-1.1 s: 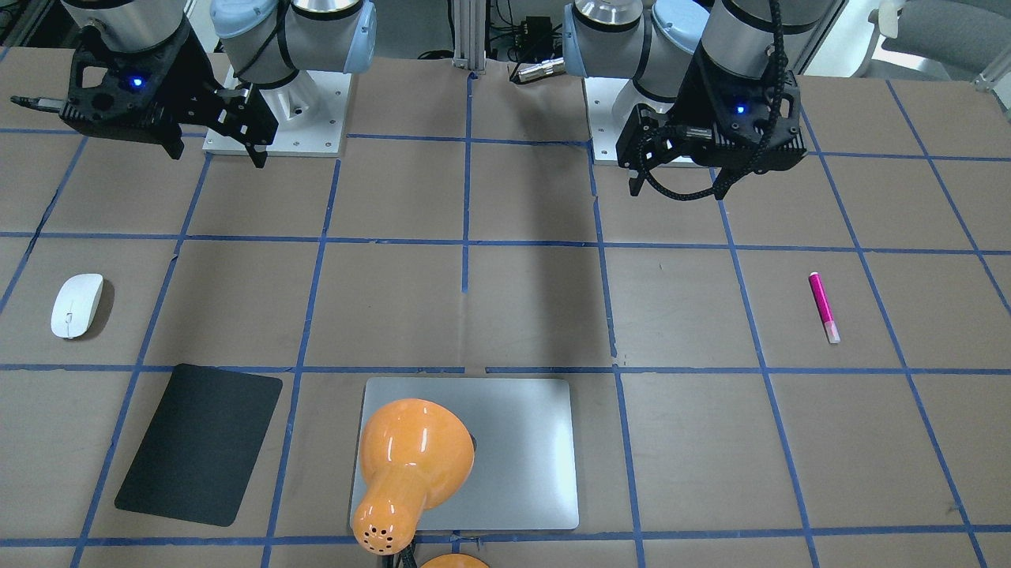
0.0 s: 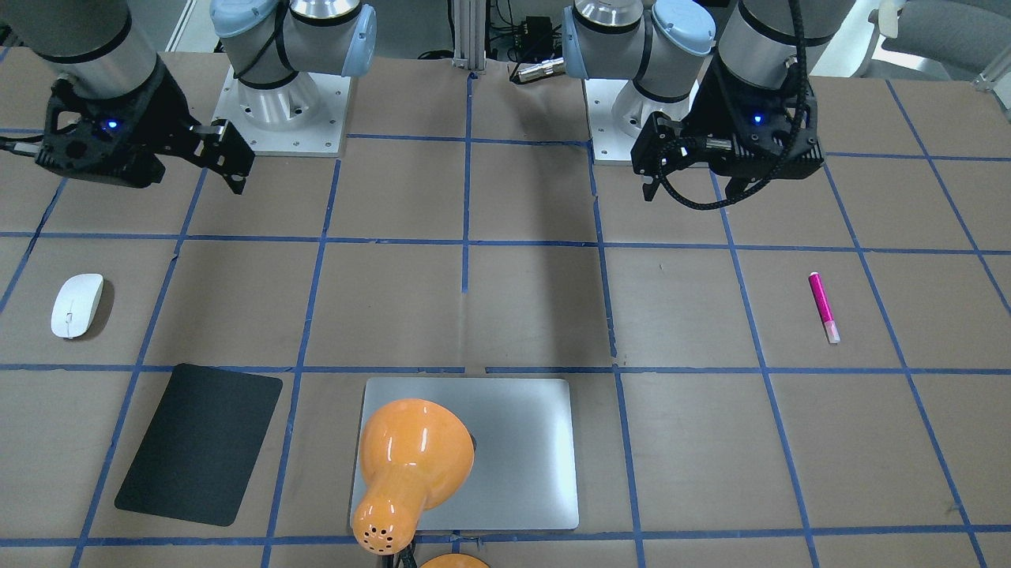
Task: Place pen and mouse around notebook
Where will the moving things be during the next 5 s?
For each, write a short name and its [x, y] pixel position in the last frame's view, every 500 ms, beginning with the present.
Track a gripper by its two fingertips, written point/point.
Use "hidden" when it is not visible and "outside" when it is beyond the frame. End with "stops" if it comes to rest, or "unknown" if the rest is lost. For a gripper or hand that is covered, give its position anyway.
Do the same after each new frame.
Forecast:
pink pen: [823, 308] [823, 308] [823, 308] [823, 308] [823, 308] [822, 308] [821, 308] [737, 307] [652, 307] [571, 304] [497, 297]
white computer mouse: [77, 305] [77, 305] [77, 305] [77, 305] [77, 305] [77, 305] [77, 305] [74, 304] [70, 303] [67, 311] [63, 339]
robot's left gripper: [725, 199]/[650, 196] [781, 219]/[713, 216] [839, 262]/[780, 260] [848, 294]/[795, 289] [853, 314]/[803, 308] [839, 319]/[802, 315] [823, 320]/[815, 320] [811, 316]/[803, 318] [702, 320]/[695, 325] [574, 305]/[569, 313] [498, 291]/[495, 299]
robot's right gripper: [239, 188]/[164, 178] [127, 229]/[51, 224] [51, 294]/outside [82, 317]/[18, 315] [95, 321]/[37, 318] [103, 322]/[47, 319] [98, 316]/[49, 313] [102, 312]/[56, 309] [98, 312]/[60, 309] [83, 312]/[45, 309] [73, 339]/[31, 335]

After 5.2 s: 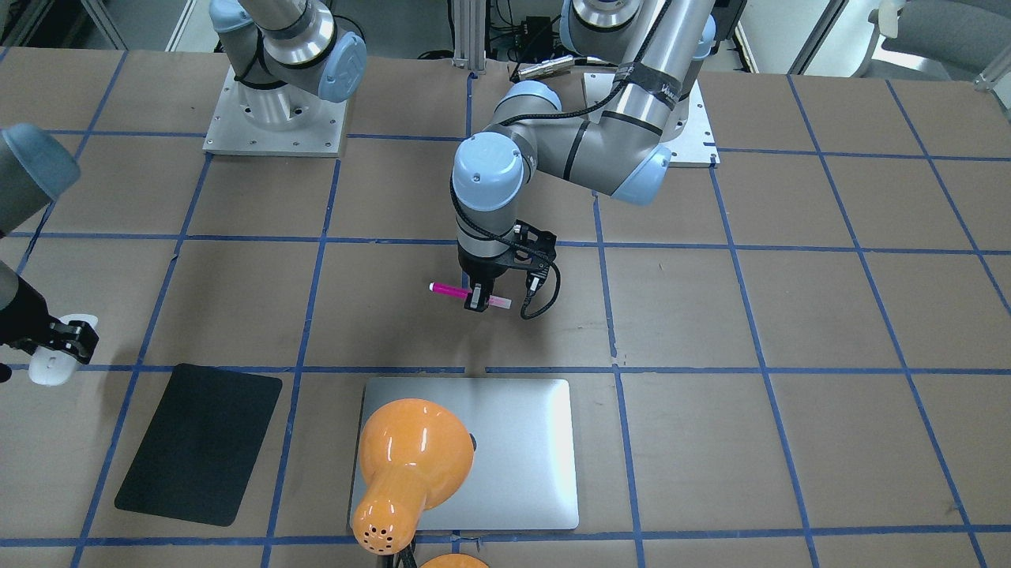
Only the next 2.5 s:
white computer mouse: [62, 349] [112, 408] [142, 425] [169, 438] [197, 452] [199, 453]
robot's left gripper: [487, 295]/[484, 304] [478, 304]/[475, 314] [510, 298]/[489, 332] [600, 263]/[551, 292] [636, 216]/[570, 217] [655, 208]/[585, 205]
robot's right gripper: [87, 357]/[44, 352] [137, 418]/[96, 411] [202, 454]/[162, 446] [219, 460]/[180, 452] [223, 456]/[162, 444] [207, 380]/[139, 366]

